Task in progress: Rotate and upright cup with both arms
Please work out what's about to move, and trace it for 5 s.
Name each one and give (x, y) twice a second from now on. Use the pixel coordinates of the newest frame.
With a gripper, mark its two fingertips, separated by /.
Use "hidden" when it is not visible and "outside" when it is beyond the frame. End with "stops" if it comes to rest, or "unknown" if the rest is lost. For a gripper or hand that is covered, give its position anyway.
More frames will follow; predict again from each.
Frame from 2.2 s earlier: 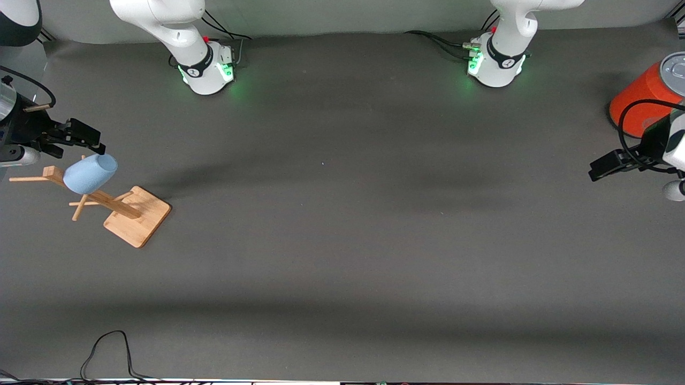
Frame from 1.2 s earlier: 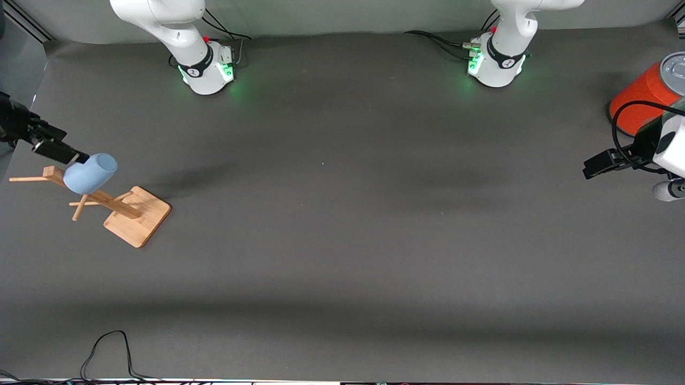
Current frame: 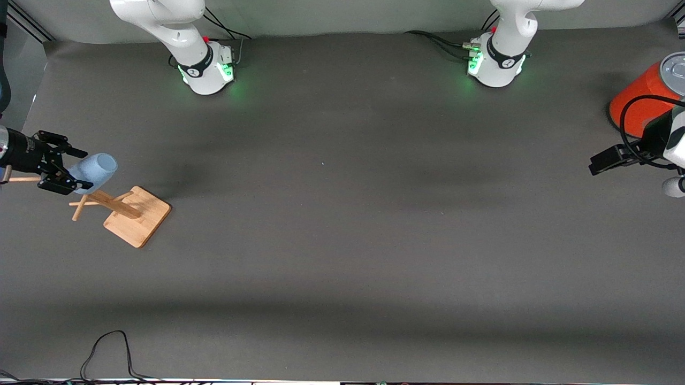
light blue cup: (91, 172) (92, 171) (104, 168) (142, 163) (180, 158) (234, 165) (278, 173) (300, 182) (316, 184) (342, 179) (354, 183)
robot's right gripper: (86, 156)/(91, 185) (91, 158)/(96, 184) (91, 159)/(94, 183) (103, 152)/(107, 179) (176, 148)/(185, 174) (230, 153)/(248, 175) (265, 166)/(288, 184) (289, 171)/(312, 187) (305, 176)/(326, 193) (331, 166)/(343, 188) (348, 174)/(356, 195)

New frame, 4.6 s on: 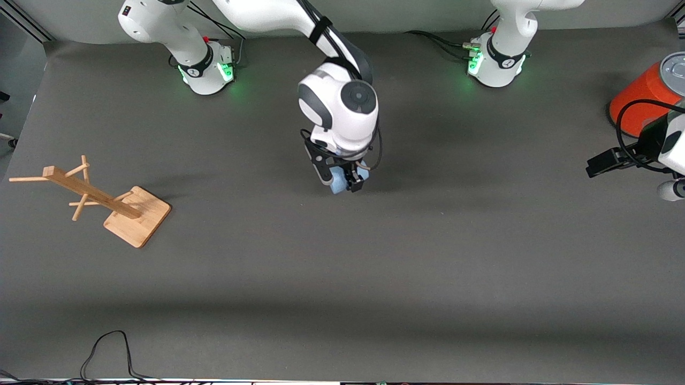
light blue cup: (348, 178) (356, 184) (361, 189) (363, 192) (365, 194) stops
robot's left gripper: (590, 173)/(634, 164) (588, 174)/(633, 165) (588, 174)/(633, 165) (590, 174)/(635, 164) (594, 172)/(639, 162) (588, 165)/(634, 158) (579, 162)/(625, 155) (458, 160)/(501, 155) (362, 188)/(394, 178) (344, 197)/(371, 187) (354, 203)/(379, 197)
robot's right gripper: (337, 167)/(348, 188) (349, 176)/(356, 197) (353, 176)/(360, 199) (357, 177)/(365, 202) (320, 173)/(339, 199) (214, 182)/(239, 208) (173, 195)/(204, 214) (102, 212)/(137, 222) (93, 193)/(129, 198) (76, 180)/(114, 185) (64, 166)/(102, 171)

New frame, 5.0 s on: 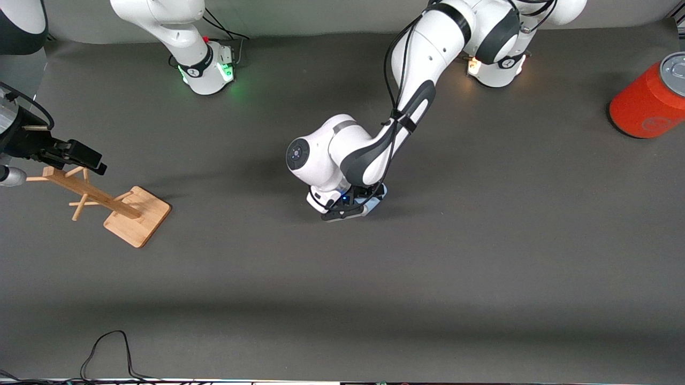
robot's left gripper: (354, 203)/(379, 197) (370, 197)/(385, 197) (380, 197)/(383, 198) (380, 201)/(383, 201) (370, 206)/(373, 206) (370, 209)/(373, 209) (374, 207)/(377, 206) (365, 207)/(388, 205) (387, 196)/(421, 190) (513, 197)/(554, 193) (600, 171)/(647, 167)
robot's right gripper: (65, 166)/(102, 171) (69, 168)/(107, 173) (59, 168)/(96, 173) (59, 168)/(96, 173) (61, 168)/(98, 173) (62, 164)/(99, 169) (63, 158)/(99, 164) (86, 172)/(121, 176) (89, 177)/(125, 179) (85, 177)/(122, 179) (82, 178)/(119, 180)

